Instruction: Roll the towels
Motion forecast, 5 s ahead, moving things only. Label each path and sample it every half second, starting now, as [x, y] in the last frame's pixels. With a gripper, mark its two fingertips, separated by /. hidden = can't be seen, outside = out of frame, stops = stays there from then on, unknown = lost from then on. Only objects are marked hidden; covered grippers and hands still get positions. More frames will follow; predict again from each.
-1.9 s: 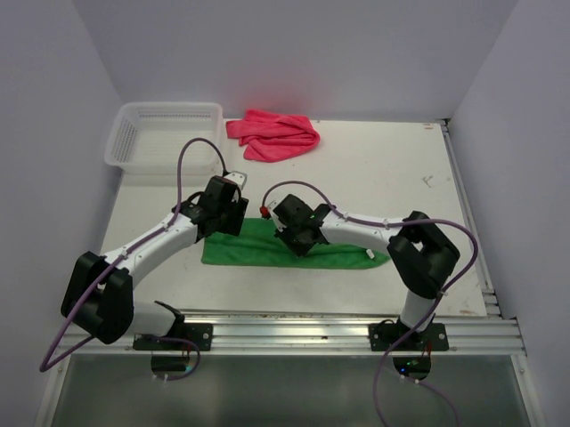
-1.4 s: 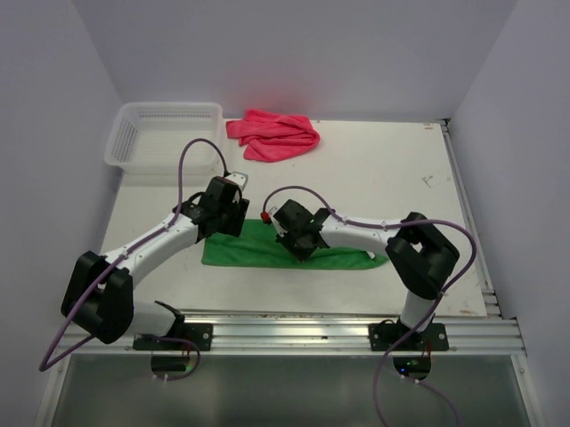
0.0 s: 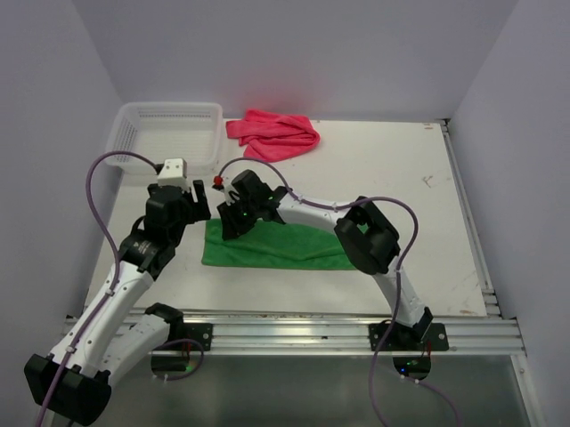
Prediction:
robot's left gripper: [178, 200]/[205, 197] [180, 200]/[207, 198] [185, 201]/[212, 200] [188, 202]/[215, 202] [190, 202]/[216, 203] [190, 203]/[217, 203] stops
robot's right gripper: [224, 238]/[229, 234] [215, 234]/[221, 230] [217, 231]/[219, 230] [215, 234]/[219, 232] [218, 231]/[218, 231] [217, 232]/[219, 230] [217, 233]/[221, 230] [215, 228]/[220, 224] [219, 228]/[224, 224] [222, 232]/[227, 228] [225, 233]/[226, 232]

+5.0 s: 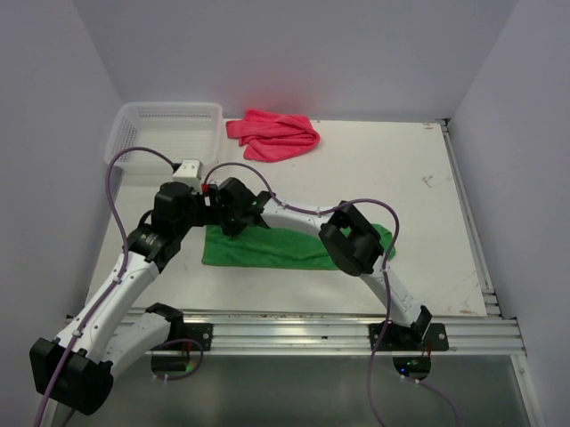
robot's left gripper: [195, 204]/[221, 205] [194, 204]/[221, 205] [194, 204]/[221, 205] [195, 204]/[221, 205] [194, 203]/[221, 205] [194, 203]/[221, 205] [194, 203]/[221, 205] [193, 204]/[220, 205] [190, 202]/[217, 204] [174, 194]/[203, 194] [192, 201]/[219, 200]
robot's right gripper: [225, 233]/[226, 232] [228, 235]/[229, 234] [230, 234]/[230, 234] [229, 234]/[230, 233] [228, 236]/[228, 236] [221, 245]/[221, 245] [220, 252]/[220, 252] [216, 257]/[220, 254] [219, 263]/[224, 259] [236, 263]/[246, 254] [322, 228]/[330, 227]

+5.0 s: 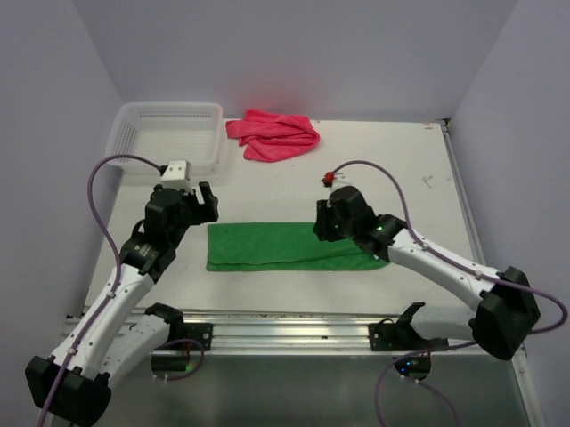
green towel: [301, 246] [301, 246] [301, 246] [301, 246] [298, 245] [295, 245] [292, 245] [290, 245] [289, 246] [289, 246] [298, 244]
robot's left gripper: [189, 200]/[216, 199] [225, 231]/[247, 230] [228, 236]/[250, 235] [224, 238]/[246, 236] [220, 235]/[243, 232] [216, 232]/[238, 228] [208, 233]/[231, 228] [209, 231]/[232, 226] [212, 223]/[235, 218] [208, 207]/[231, 202] [200, 198]/[226, 195]
robot's right gripper: [314, 230]/[322, 228] [385, 245]/[394, 248] [377, 257]/[386, 260] [380, 256]/[380, 257] [381, 257]/[381, 257] [378, 265]/[379, 265] [379, 264]/[379, 264] [367, 262]/[384, 265] [372, 246]/[392, 250] [372, 248]/[382, 250] [387, 241]/[387, 241]

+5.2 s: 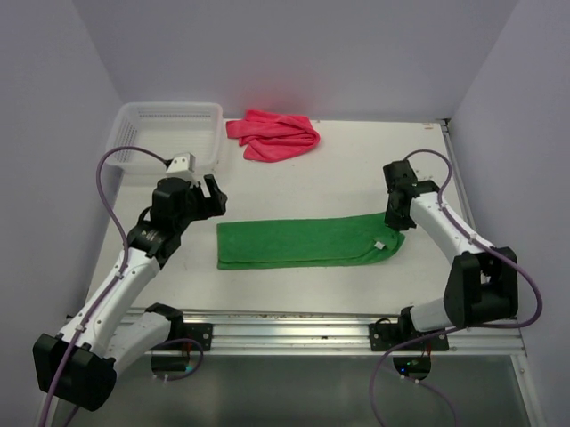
green towel: [309, 242] [304, 241] [286, 244] [276, 245] [271, 245] stops
robot's left gripper: [199, 199]/[225, 196] [201, 195]/[227, 195] [187, 198]/[216, 197] [180, 198]/[209, 197] [180, 198]/[209, 197] [181, 198]/[211, 197] [180, 200]/[210, 199] [197, 206]/[224, 206] [214, 219]/[235, 217] [222, 225]/[234, 223] [227, 228]/[227, 228]
robot's right gripper: [398, 228]/[398, 228] [363, 211]/[363, 211] [292, 231]/[292, 231] [256, 236]/[257, 236] [248, 228]/[248, 228] [240, 234]/[242, 234] [214, 227]/[225, 227] [292, 208]/[299, 208] [316, 217]/[319, 217] [306, 223]/[306, 223] [305, 226]/[306, 226]

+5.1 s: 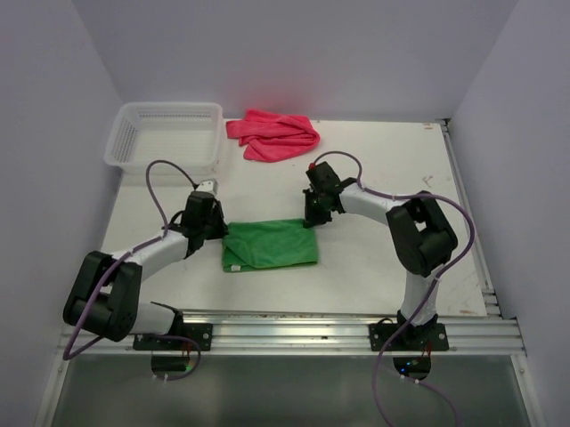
robot's left gripper: [226, 227]/[226, 227] [220, 232]/[220, 232] [209, 225]/[225, 221] [233, 237]/[249, 236] [234, 244]/[243, 244] [228, 252]/[232, 251] [225, 267]/[233, 266] [226, 235]/[241, 232] [265, 204]/[282, 205] [279, 196]/[301, 200] [294, 205]/[315, 210]
robot's right gripper: [305, 225]/[306, 225] [303, 223]/[304, 223] [303, 223]/[303, 223] [302, 223]/[303, 223] [302, 223]/[302, 223] [301, 223]/[301, 223] [301, 222]/[301, 222] [304, 220]/[314, 219] [320, 246]/[332, 249] [310, 247]/[320, 251] [310, 254]/[312, 255]

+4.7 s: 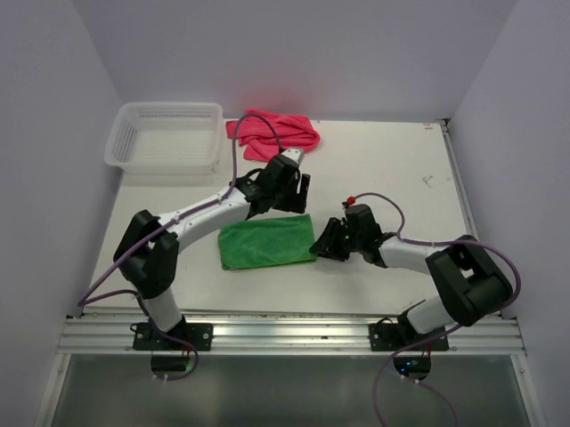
green towel: [267, 242] [266, 243] [265, 244] [264, 244] [275, 251] [284, 254] [283, 255] [280, 256] [276, 257] [271, 259] [266, 260]
robot's left gripper: [284, 201]/[306, 205] [297, 208]/[315, 213] [307, 220]/[319, 224] [306, 222]/[311, 224] [310, 222]/[311, 222] [321, 219]/[322, 219] [317, 220]/[318, 221] [313, 223]/[314, 223] [311, 222]/[312, 222] [306, 226]/[306, 226] [301, 227]/[301, 227]
robot's right gripper: [310, 250]/[318, 253] [311, 256]/[311, 256] [308, 254]/[308, 254] [306, 255]/[307, 255] [321, 255]/[321, 255] [336, 254]/[336, 254] [331, 256]/[331, 256] [330, 258]/[330, 258] [327, 257]/[327, 257] [322, 261]/[322, 260] [315, 262]/[316, 262]

